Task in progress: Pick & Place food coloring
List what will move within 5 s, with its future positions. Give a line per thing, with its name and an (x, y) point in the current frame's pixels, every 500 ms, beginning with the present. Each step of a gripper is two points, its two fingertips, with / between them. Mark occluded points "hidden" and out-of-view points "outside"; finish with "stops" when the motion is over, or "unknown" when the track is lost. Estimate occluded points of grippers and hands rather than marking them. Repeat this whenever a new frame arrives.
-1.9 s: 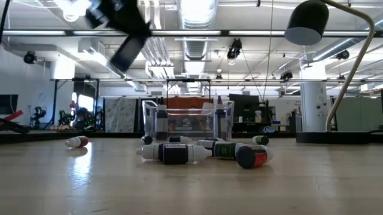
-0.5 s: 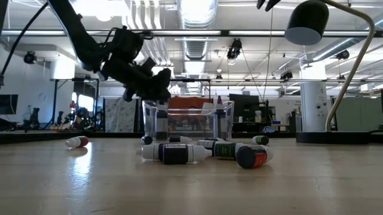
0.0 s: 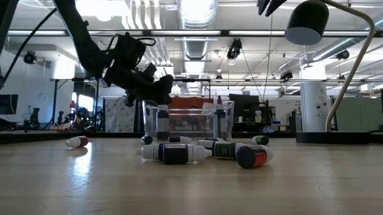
large bottle with blue cap: (163, 108) (168, 94) (192, 89) (199, 106) (199, 115) (193, 119) stops
robot's left gripper: (167, 105)/(171, 104) (170, 90)/(174, 87) (200, 80)/(204, 78) (203, 98)/(207, 96) (199, 105)/(204, 103) (199, 106)/(204, 104) (196, 95)/(201, 92) (166, 54)/(169, 51) (110, 62)/(114, 55) (56, 78)/(64, 72) outside
robot's right gripper: (260, 16)/(265, 17) (259, 16)/(265, 17) (260, 19)/(265, 20) (261, 20)/(266, 21) (261, 20)/(266, 21) (262, 21)/(266, 22) (261, 22)/(267, 22) (259, 22)/(268, 23) (229, 13)/(234, 17) (268, 27)/(268, 35) (293, 37)/(293, 45)

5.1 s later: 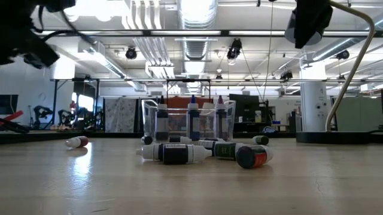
robot's left gripper: outside outside outside outside outside (156, 46)/(157, 44) (173, 82)/(179, 78) (152, 63)/(159, 56) (119, 65)/(127, 57) (80, 104)/(88, 98) (74, 110)/(82, 104)
robot's right gripper: (297, 40)/(298, 48) (290, 46)/(292, 51) (286, 46)/(288, 51) (282, 46)/(284, 50) (281, 46)/(283, 50) (271, 40)/(275, 43) (271, 38)/(275, 42) (276, 67)/(282, 70) (263, 126)/(272, 124) (248, 137)/(260, 136) (245, 141)/(254, 140)

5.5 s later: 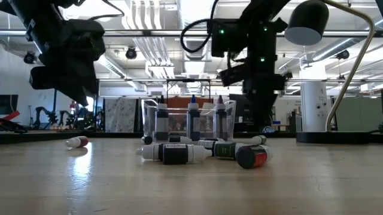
small red bottle with white cap: (77, 142) (77, 142) (77, 142) (77, 142) (77, 142) (77, 142) (77, 142) (83, 134) (118, 93) (197, 128) (204, 133)
robot's left gripper: (88, 102)/(97, 93) (95, 100)/(104, 91) (95, 100)/(104, 91) (94, 100)/(103, 92) (94, 101)/(103, 92) (80, 113)/(92, 107) (63, 139)/(79, 135) (67, 153)/(76, 152) (119, 95)/(120, 94) (167, 67)/(174, 62) (159, 56)/(165, 44)
robot's right gripper: (258, 128)/(257, 127) (255, 134)/(247, 131) (268, 147)/(258, 144) (256, 140)/(254, 139) (195, 68)/(197, 69) (208, 58)/(215, 61) (228, 69)/(236, 71) (229, 75)/(238, 75) (225, 70)/(234, 70) (228, 66)/(238, 66) (229, 67)/(237, 68)

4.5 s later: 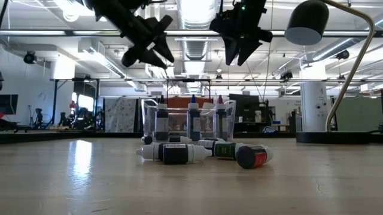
small red bottle with white cap: (197, 128) (204, 133) (209, 136) stops
small dark bottle with white cap: (214, 142) (214, 142) (214, 142) (214, 142) (216, 142) (219, 142) (201, 118) (190, 69) hidden hidden hidden
robot's left gripper: (167, 67)/(174, 62) (159, 56)/(165, 44) (117, 91)/(121, 76) (105, 91)/(107, 85) (97, 98)/(99, 93) (93, 98)/(95, 93) (93, 98)/(94, 93) (94, 97)/(95, 93) (106, 104)/(110, 101) (138, 103)/(136, 102) (154, 114)/(150, 115)
robot's right gripper: (228, 66)/(238, 66) (229, 67)/(237, 68) (233, 91)/(224, 95) (230, 126)/(224, 127) (226, 136)/(214, 133) (227, 152)/(218, 149) (197, 115)/(196, 115) (189, 50)/(194, 51) outside/(199, 3) (248, 42)/(250, 45) (282, 69)/(279, 70)

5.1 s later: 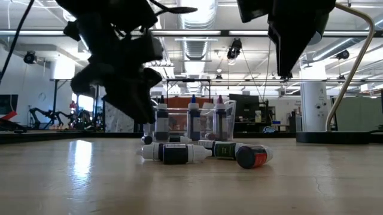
small red bottle with white cap: (210, 136) (210, 136) (210, 136) (207, 136) (204, 136) stops
small dark bottle with white cap: (180, 140) (180, 140) (179, 140) (185, 126) (193, 108) hidden hidden hidden hidden hidden hidden
robot's left gripper: (153, 122)/(148, 124) (185, 127)/(185, 130) (184, 136)/(183, 139) (180, 144)/(180, 146) (195, 109)/(196, 110) (182, 76)/(187, 78) (168, 68)/(164, 63) (142, 107)/(137, 112) (146, 126)/(141, 130) (148, 127)/(143, 131) (148, 134)/(139, 140)
robot's right gripper: (284, 75)/(281, 75) (291, 78)/(292, 77) (294, 75)/(298, 74) (298, 81)/(301, 79) (289, 75)/(294, 73) (285, 72)/(290, 69) (286, 76)/(289, 72) (299, 86)/(298, 82) (290, 87)/(292, 83) stops

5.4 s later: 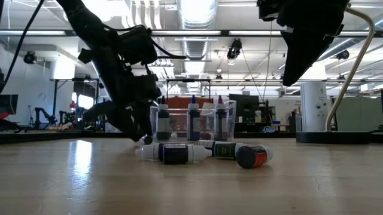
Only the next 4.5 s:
large bottle with blue cap: (193, 119) (184, 119) stops
clear plastic bin: (190, 120) (181, 121) stops
large bottle with black cap: (163, 119) (154, 119) stops
large bottle with red cap: (221, 119) (212, 119) (212, 119) (212, 119) (211, 119) (208, 119) (207, 119) (208, 119) (212, 119) (208, 119)
small red bottle with white cap: (205, 136) (195, 136) (196, 136) (196, 136) (194, 136) (192, 136) (191, 136) (193, 136) (196, 136) (193, 136)
robot's left gripper: (148, 138)/(138, 143) (139, 130)/(132, 134) (153, 100)/(151, 106) (144, 124)/(141, 128) (143, 136)/(138, 141) (144, 122)/(141, 129) (146, 127)/(144, 132) (147, 133)/(148, 137) (154, 132)/(156, 136) (145, 135)/(153, 135)
robot's right gripper: (286, 86)/(290, 83) (283, 85)/(287, 82) (286, 92)/(290, 88) (289, 97)/(294, 92) (285, 97)/(292, 93) (284, 96)/(291, 93) (285, 99)/(291, 95) stops

